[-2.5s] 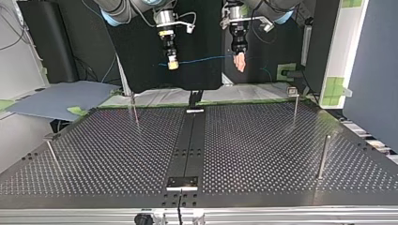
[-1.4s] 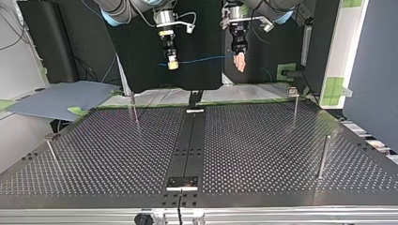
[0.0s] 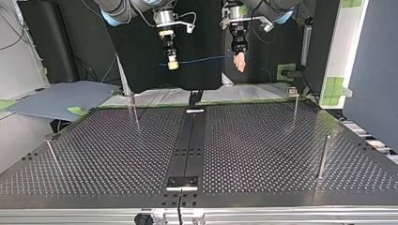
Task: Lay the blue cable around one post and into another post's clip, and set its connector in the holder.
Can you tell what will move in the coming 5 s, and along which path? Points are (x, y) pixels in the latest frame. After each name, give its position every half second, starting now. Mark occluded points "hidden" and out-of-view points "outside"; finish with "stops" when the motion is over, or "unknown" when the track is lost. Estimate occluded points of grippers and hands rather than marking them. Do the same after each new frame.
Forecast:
robot's left gripper: (239, 61) (239, 61) (239, 61) (239, 61) (239, 61) (239, 61) (239, 61) (239, 61) (239, 61) (248, 50) (248, 51)

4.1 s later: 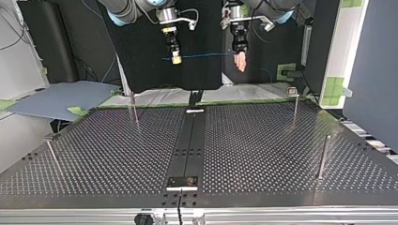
blue cable: (217, 54) (218, 51) (218, 54) (216, 64) (215, 77) (223, 88) (239, 94) (256, 100) (270, 107) (282, 118) (291, 128)
robot's left gripper: (240, 60) (248, 50) (248, 52) (256, 60) (263, 76) (273, 92) (287, 92) (320, 95) (343, 112) (347, 132) (370, 152)
robot's right gripper: (176, 59) (176, 59) (178, 61) (170, 71) (163, 83) (170, 98) (181, 110) (201, 116) (213, 117) (219, 118) (223, 123)

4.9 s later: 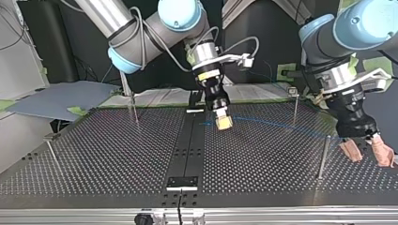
blue cable: (290, 127) (295, 132) (301, 137) (291, 143) (275, 144) (262, 138) (252, 132) (249, 123) (245, 111) (238, 94) (233, 85)
robot's left gripper: (364, 149) (380, 156) (396, 162) (391, 160) (362, 161) (345, 153) (338, 153) (336, 153) stops
robot's right gripper: (222, 121) (223, 126) (222, 129) (212, 132) (192, 133) (178, 121) (164, 112) (160, 96) (149, 75) (137, 58) (126, 64)

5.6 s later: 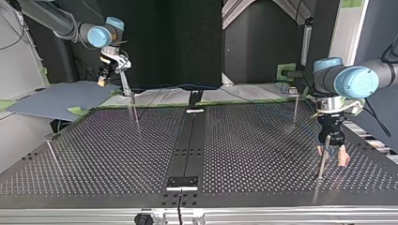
blue cable: (228, 92) (221, 100) (218, 100) (224, 96) (230, 91) (231, 91) (231, 91) (233, 91) (234, 93) stops
robot's left gripper: (332, 153) (331, 153) (330, 153) (329, 153) (326, 153) (327, 147) (328, 137) (335, 123) (366, 132) (372, 146) (379, 158)
robot's right gripper: (105, 82) (95, 79) (86, 78) (106, 87) (113, 86) stops

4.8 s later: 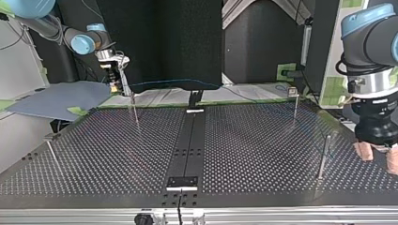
robot's left gripper: (377, 153) (389, 164) (367, 147) (351, 131) (346, 120) (345, 119) (345, 119) (322, 112) (275, 101) (252, 89) (218, 83)

